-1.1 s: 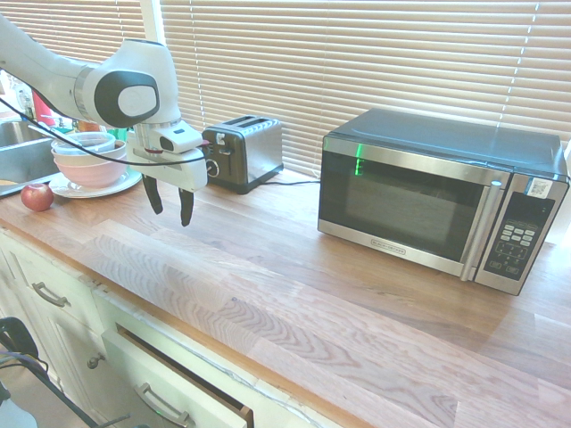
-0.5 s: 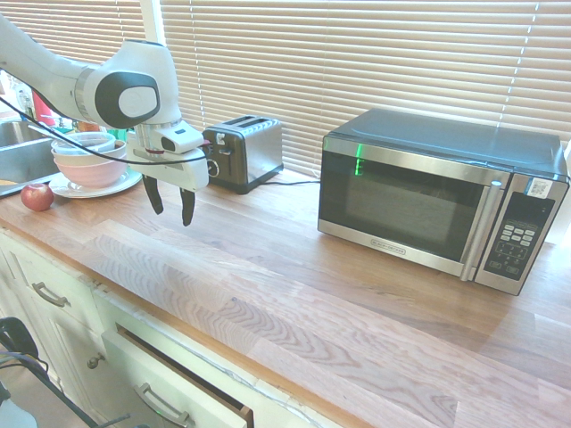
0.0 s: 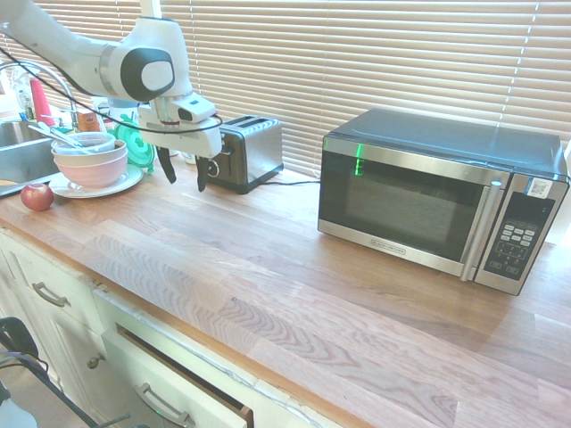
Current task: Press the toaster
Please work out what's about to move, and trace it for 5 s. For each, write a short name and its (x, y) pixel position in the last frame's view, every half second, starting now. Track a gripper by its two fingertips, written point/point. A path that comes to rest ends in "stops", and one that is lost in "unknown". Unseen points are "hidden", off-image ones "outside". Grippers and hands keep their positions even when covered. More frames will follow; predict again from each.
black toaster lever: (225, 152) (225, 152) (225, 152) (225, 152) (225, 152) (225, 152) (226, 152) (227, 152) (227, 156) (227, 161) (227, 166)
robot gripper: (173, 183)/(201, 191) (193, 138)/(221, 144) (215, 136)/(241, 143) (214, 134)/(239, 140) (216, 136)/(234, 141) (220, 139)/(229, 142) (224, 141)/(227, 142) (226, 144)/(229, 145) (227, 150)/(230, 151) (228, 156)/(231, 157) (228, 162)/(231, 163)

